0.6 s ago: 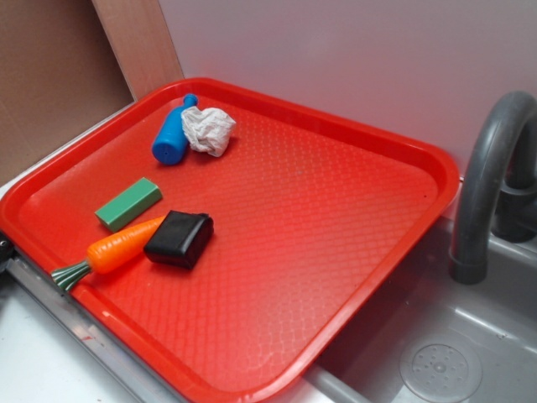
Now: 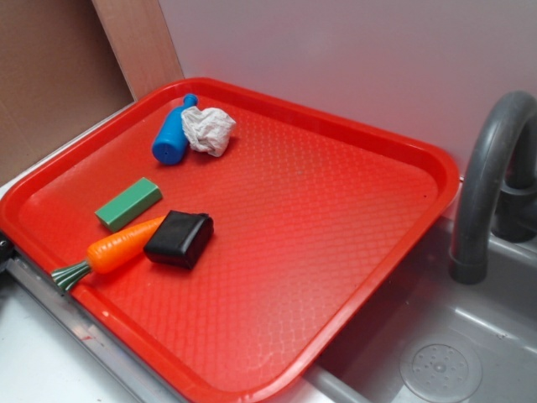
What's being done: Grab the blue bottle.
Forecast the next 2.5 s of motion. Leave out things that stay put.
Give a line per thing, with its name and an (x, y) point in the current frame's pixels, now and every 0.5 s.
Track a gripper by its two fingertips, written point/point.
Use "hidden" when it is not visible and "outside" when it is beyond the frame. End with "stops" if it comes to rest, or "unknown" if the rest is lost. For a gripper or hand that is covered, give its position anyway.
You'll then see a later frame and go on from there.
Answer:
robot's right gripper: outside outside/(23, 4) (55, 54)/(115, 40) (119, 107)/(171, 93) (143, 125)/(187, 114) (142, 125)/(181, 121)

